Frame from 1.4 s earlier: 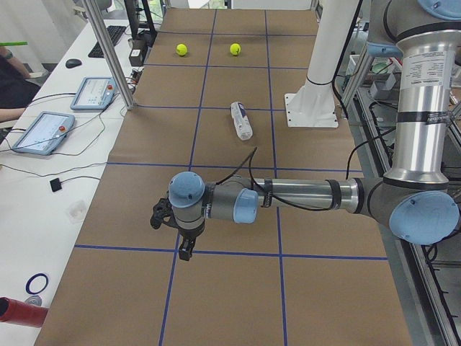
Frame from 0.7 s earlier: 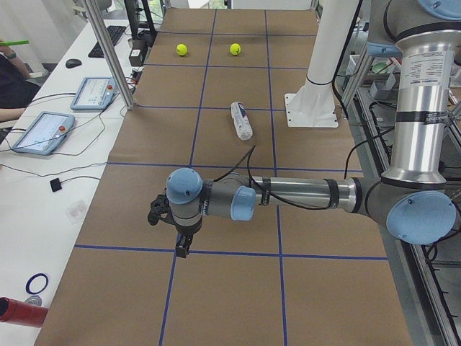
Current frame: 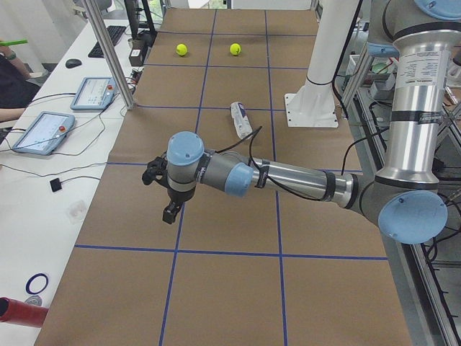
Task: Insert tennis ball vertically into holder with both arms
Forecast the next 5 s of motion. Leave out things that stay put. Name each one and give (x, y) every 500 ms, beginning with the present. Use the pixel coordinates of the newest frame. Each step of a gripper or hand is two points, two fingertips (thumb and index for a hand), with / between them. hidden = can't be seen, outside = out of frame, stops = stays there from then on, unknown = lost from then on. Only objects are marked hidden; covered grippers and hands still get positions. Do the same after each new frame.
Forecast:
robot's left gripper: (168, 206)/(183, 186) (167, 150)/(186, 139) (185, 107)/(203, 99) (206, 93)/(223, 88) (221, 92)/(237, 87) (225, 95)/(241, 91) (226, 100)/(242, 97) (227, 105)/(242, 102) (231, 106)/(246, 102) stops

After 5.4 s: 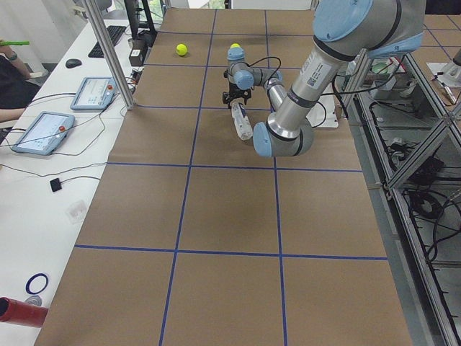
clear tennis ball can: (241, 121) (241, 121) (240, 119) (237, 113) (229, 93) (218, 80) (207, 77) (201, 78) (203, 85) (207, 90) (210, 95)
green-handled tool: (13, 43) (14, 44) (16, 46) (17, 49) stops
robot's left gripper: (230, 108)/(245, 105) (228, 110)/(243, 107) (229, 111)/(243, 108) (227, 105)/(240, 103) (215, 80)/(229, 78) (202, 49)/(215, 44) (190, 47)/(201, 40) (190, 66)/(200, 58) (196, 73)/(206, 66) (199, 81)/(210, 74) (201, 83)/(212, 75)

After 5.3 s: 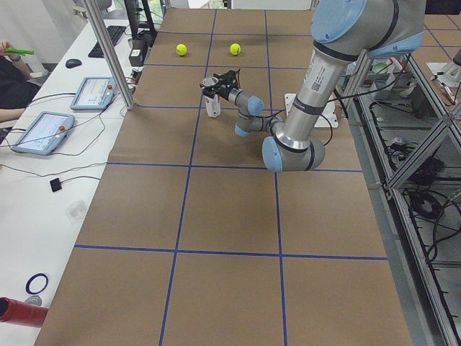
yellow tennis ball: (235, 49) (235, 49) (235, 49) (235, 49) (235, 49) (235, 49) (235, 49) (235, 49) (235, 49) (232, 39) (227, 25)
robot's left gripper: (201, 85)/(213, 76) (202, 73)/(215, 63) (203, 65)/(216, 56) (204, 72)/(217, 63) (205, 80)/(218, 72) (206, 83)/(219, 75) (206, 84)/(219, 76) (206, 85)/(219, 77) (207, 85)/(220, 77) (207, 86)/(220, 78) (209, 93)/(222, 86)
robot's right gripper: (225, 7)/(223, 3) (225, 7)/(223, 3) (215, 13)/(212, 9) (206, 36)/(202, 31) (214, 39)/(212, 33) (222, 43)/(220, 37) (230, 48)/(227, 42) (233, 51)/(231, 44) (234, 51)/(232, 46) (231, 44)/(229, 41) (221, 21)/(221, 20)

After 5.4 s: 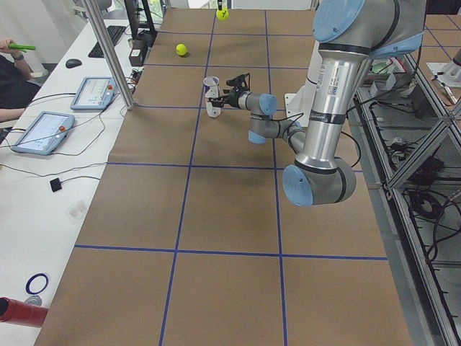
yellow tennis ball: (223, 14) (221, 1) hidden hidden hidden hidden (209, 5) (208, 19) (208, 32) (210, 38) (211, 45)
robot's left gripper: (211, 107)/(224, 99) (215, 121)/(228, 114) (217, 127)/(230, 119) (218, 130)/(231, 122) (220, 138)/(234, 130) (220, 128)/(232, 119) (219, 119)/(231, 110) (219, 116)/(231, 107) (219, 116)/(231, 107) (222, 113)/(234, 104) (221, 108)/(233, 99)
robot's right gripper: (219, 3)/(219, 6) outside outside outside outside outside outside/(206, 3) (204, 10)/(205, 12) (204, 30)/(205, 31) (207, 38)/(208, 40) (208, 41)/(209, 43)

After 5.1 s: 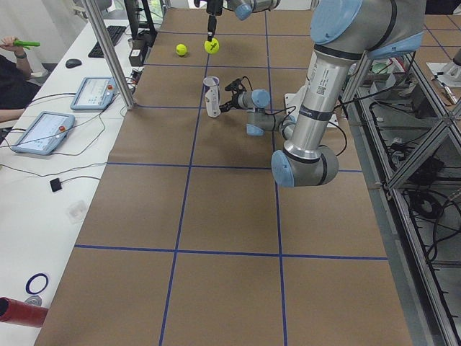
yellow tennis ball: (212, 46) (212, 48) (212, 49) (212, 50) (212, 50) (212, 51) (211, 52) (212, 56) (211, 60) (208, 65) (205, 69)
robot's left gripper: (220, 107)/(232, 98) (215, 107)/(227, 98) (213, 108)/(225, 99) (211, 106)/(222, 97) (207, 106)/(218, 97) (207, 106)/(218, 98) (206, 105)/(217, 97) (206, 104)/(216, 96) stops
robot's right gripper: (208, 42)/(209, 43) (208, 43)/(209, 45) (209, 45)/(209, 46) (209, 45)/(209, 46) (209, 46)/(210, 47) (209, 47)/(209, 48) (208, 48)/(208, 49) (208, 51)/(209, 52) (209, 56)/(209, 57) (204, 61)/(205, 62) (201, 65)/(202, 65)

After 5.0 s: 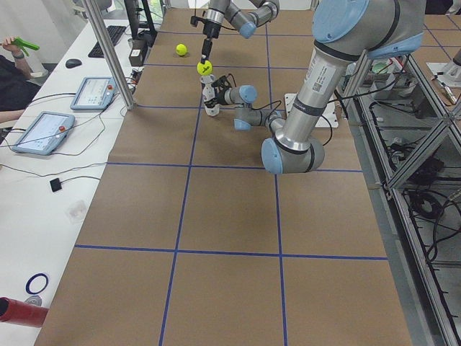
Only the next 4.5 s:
yellow tennis ball: (205, 68) (206, 75) (207, 79) (207, 79) (207, 79) (206, 79) (206, 81) (206, 88) (206, 94) (206, 94)
green-handled tool: (26, 45) (25, 43) (23, 42) (20, 39) (16, 37) (15, 38) (13, 44) (6, 55) (0, 63) hidden
human hand: (14, 43)/(18, 38) (12, 42)/(12, 37) (9, 41)/(8, 36) (7, 40)/(5, 36) (5, 39)/(2, 35) (3, 41)/(0, 37) (3, 44)/(0, 40) outside outside outside
robot's right gripper: (201, 65)/(202, 65) (201, 67)/(203, 67) (202, 65)/(203, 65) (200, 62)/(203, 63) (197, 64)/(198, 65) (200, 72)/(200, 72) (205, 80)/(205, 80) (200, 73)/(200, 73) (181, 48)/(184, 49) (176, 33)/(179, 29)

